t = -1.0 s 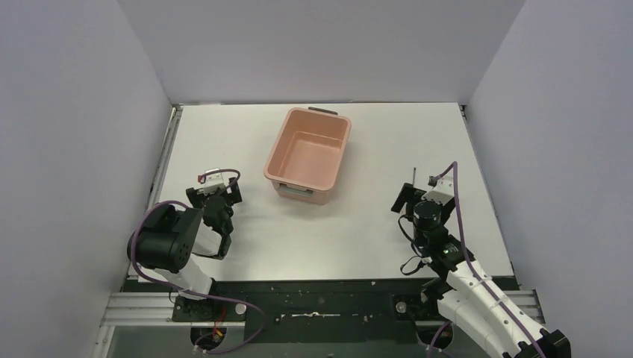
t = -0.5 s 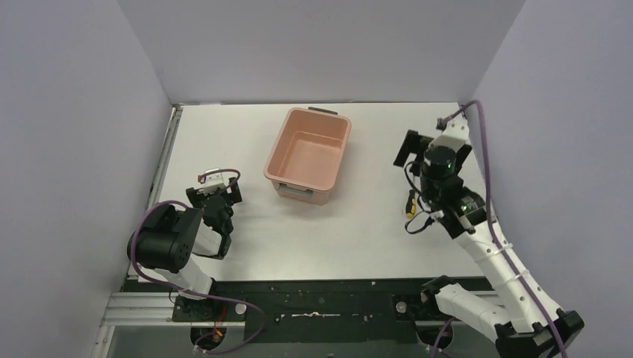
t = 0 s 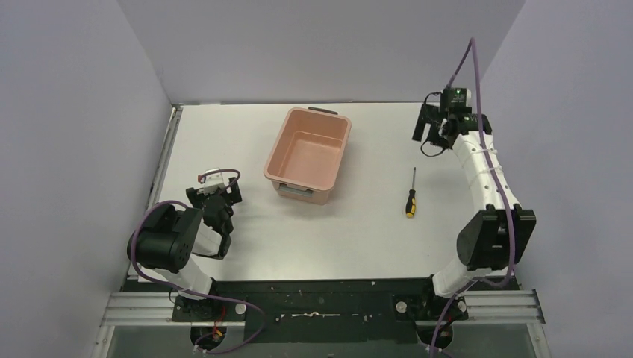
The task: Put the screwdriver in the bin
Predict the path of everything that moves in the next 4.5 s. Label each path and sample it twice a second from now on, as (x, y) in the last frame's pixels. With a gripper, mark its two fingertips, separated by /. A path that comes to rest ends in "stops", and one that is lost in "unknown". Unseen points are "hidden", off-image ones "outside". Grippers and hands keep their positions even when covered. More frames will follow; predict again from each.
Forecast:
black and yellow screwdriver: (411, 195) (413, 194) (414, 181) (383, 123) (314, 125) (308, 161) (307, 168) stops
right gripper: (416, 138)/(475, 144) (407, 202)/(432, 207) (410, 191)/(418, 192) (380, 137)/(387, 138) (312, 144)/(320, 145) (306, 174)/(315, 174) (312, 167)/(341, 168) (344, 142)/(391, 144) (395, 176)/(443, 183) (401, 195)/(447, 202)

